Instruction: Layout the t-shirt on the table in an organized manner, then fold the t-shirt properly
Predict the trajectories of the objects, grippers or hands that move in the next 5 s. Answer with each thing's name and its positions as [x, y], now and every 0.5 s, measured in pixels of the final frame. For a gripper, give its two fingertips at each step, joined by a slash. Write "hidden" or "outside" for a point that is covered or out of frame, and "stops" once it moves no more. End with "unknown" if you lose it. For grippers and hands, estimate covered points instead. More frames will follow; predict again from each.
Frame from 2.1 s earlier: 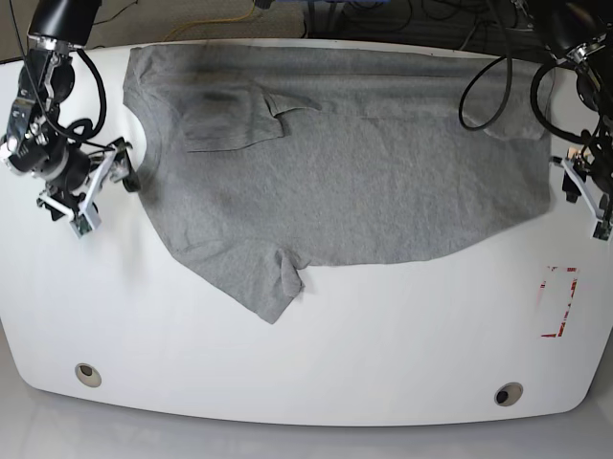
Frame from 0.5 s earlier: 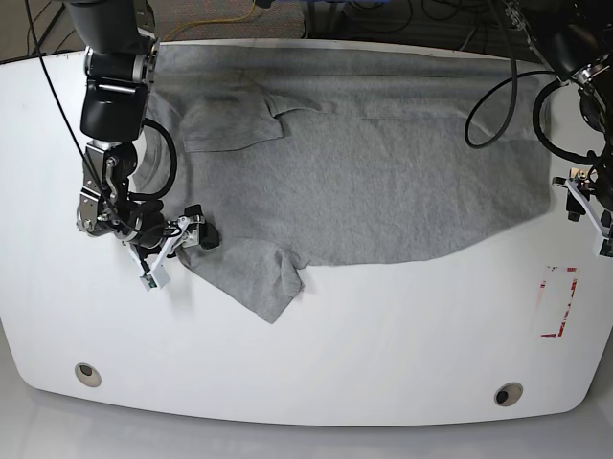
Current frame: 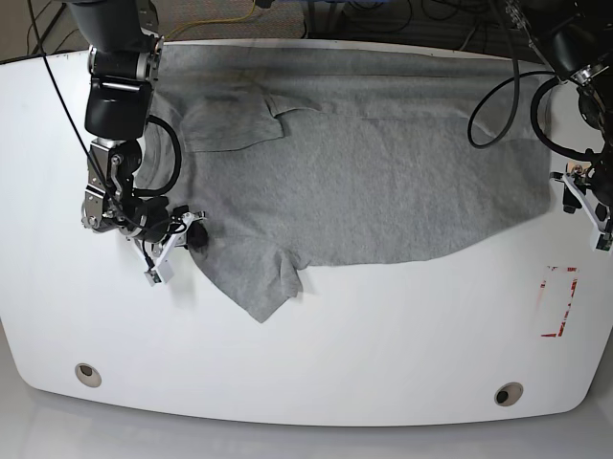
robot's left gripper: [592, 218]/[567, 212] [585, 203]/[558, 203] [565, 203]/[540, 205] [544, 219]/[519, 220] [529, 218]/[527, 218] [533, 223]/[530, 223] [521, 233]/[518, 233] [513, 227]/[510, 226] [495, 209]/[493, 208] [482, 192]/[480, 190] [487, 177]/[485, 175]
robot's right gripper: [204, 244]/[201, 245] [217, 242]/[216, 243] [218, 239]/[216, 240] [219, 238]/[217, 238] [218, 238]/[217, 238] [219, 237]/[218, 238] [218, 237]/[217, 237] [217, 234]/[215, 234] [217, 219]/[215, 220] stops

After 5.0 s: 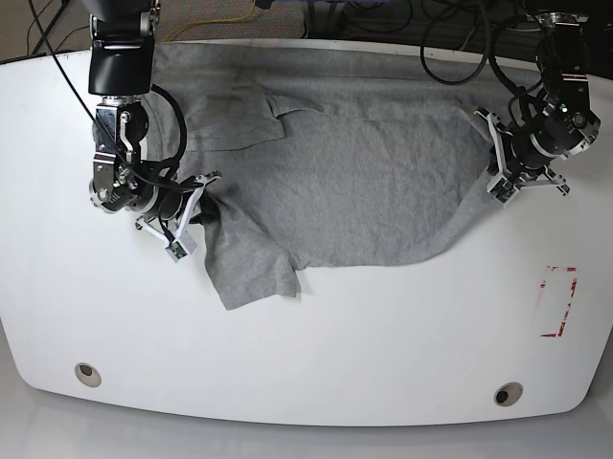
robot's left gripper: [489, 178]/[487, 176] [471, 177]/[454, 159] [518, 208]/[498, 196] [516, 185]/[498, 178] [498, 181]/[481, 173] [494, 174]/[477, 165] [494, 185]/[476, 174] [496, 186]/[477, 176] [496, 189]/[478, 180] [489, 185]/[472, 176] [489, 182]/[472, 173]

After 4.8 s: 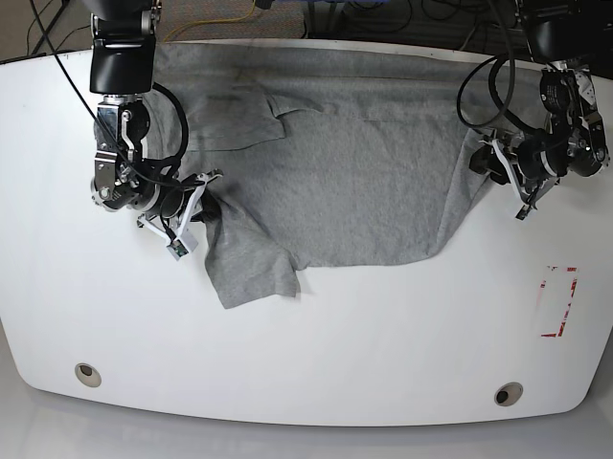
grey t-shirt: [323, 155] [322, 155] [321, 155] [321, 155] [321, 155] [324, 157] [329, 161] [334, 166] [340, 172] [343, 173] [342, 165]
robot's left gripper: [489, 183]/[472, 174] [474, 177]/[457, 167] [463, 180]/[447, 170] [462, 179]/[450, 171] [465, 171]/[465, 171] [485, 198]/[484, 198] [504, 236]/[503, 236] [528, 268]/[527, 268] [538, 275]/[538, 275] [538, 277]/[538, 276] [544, 269]/[544, 268]
robot's right gripper: [217, 218]/[215, 218] [217, 218]/[215, 218] [216, 217]/[215, 218] [216, 218]/[215, 218] [216, 218]/[215, 218] [203, 225]/[201, 226] [193, 242]/[191, 243] [190, 260]/[188, 261] [189, 265]/[187, 266] [184, 266]/[182, 267] [175, 245]/[173, 246]

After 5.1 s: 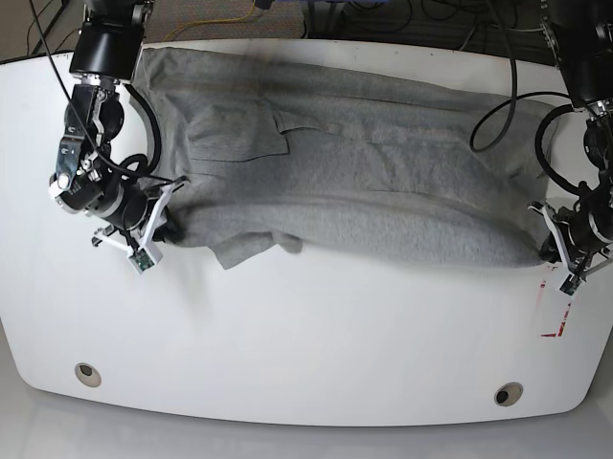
grey t-shirt: [342, 163] [338, 144] [336, 138] [333, 132] stops
robot's left gripper: [543, 261]/[542, 260] [538, 226]/[537, 225] [534, 197]/[534, 197] [536, 190]/[536, 189] [536, 179]/[533, 176] [546, 187]/[526, 171] [569, 214]/[547, 200] [583, 222]/[561, 209] stops
robot's right gripper: [176, 236]/[175, 237] [186, 191]/[184, 192] [174, 167]/[172, 168] [177, 149]/[175, 150] [183, 141]/[171, 149] [195, 140]/[149, 167] [207, 196]/[161, 216] [219, 214]/[177, 226] [247, 209]/[207, 223] [257, 205]/[227, 217] [240, 206]/[238, 206]

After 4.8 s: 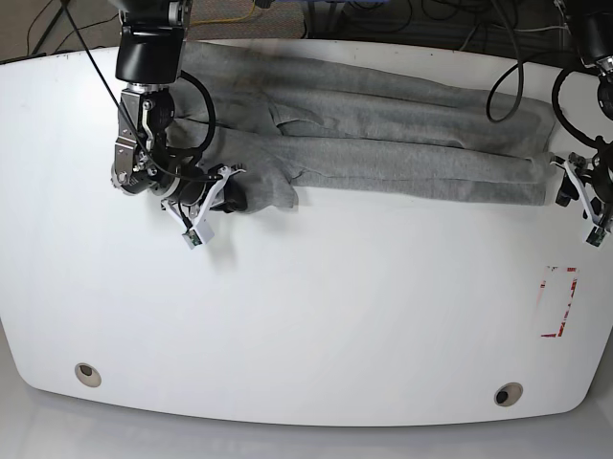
grey t-shirt: [332, 128] [333, 127] [333, 126] [333, 124] [333, 124] [333, 124] [333, 124] [333, 127] [316, 160] [311, 169] [310, 170]
robot's left gripper: [580, 220]/[557, 208] [579, 220]/[556, 208] [578, 219]/[556, 207] [569, 216]/[546, 204] [567, 210]/[545, 198] [564, 202]/[543, 191] [567, 153]/[560, 152] [539, 136]/[533, 134] [511, 156]/[505, 154] [507, 157]/[500, 154] [553, 175]/[526, 170]
robot's right gripper: [242, 206]/[240, 207] [249, 220]/[248, 221] [262, 183]/[261, 184] [262, 137]/[261, 138] [267, 98]/[249, 120] [240, 119]/[215, 145] [218, 132]/[213, 135] [209, 134]/[204, 138] [179, 180]/[174, 183] [177, 192]/[172, 195] [178, 190]/[173, 193]

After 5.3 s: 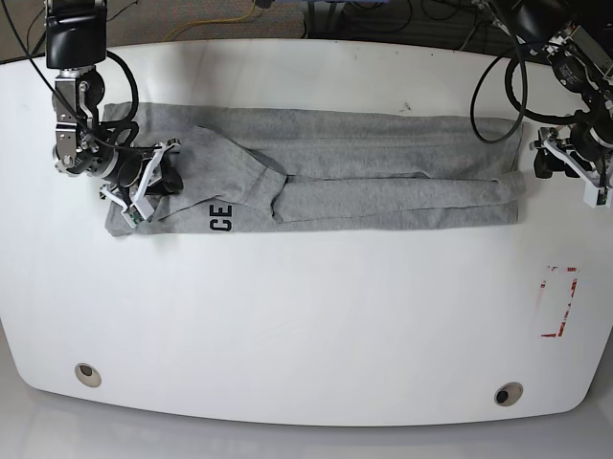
grey t-shirt: [310, 169] [312, 167] [313, 167] [312, 170] [316, 168] [316, 169] [302, 169] [283, 169] [275, 169] stops
robot's left gripper: [567, 179]/[542, 180] [541, 176]/[521, 179] [527, 184]/[507, 187] [506, 194]/[487, 196] [494, 186]/[492, 186] [499, 198]/[497, 197] [452, 193]/[450, 192] [386, 200]/[384, 199] [356, 204]/[354, 202] [351, 207]/[341, 196] [337, 218]/[320, 199]
robot's right gripper: [181, 185]/[176, 188] [186, 183]/[181, 186] [187, 183]/[182, 186] [187, 183]/[182, 186] [188, 183]/[182, 186] [195, 183]/[189, 186] stops

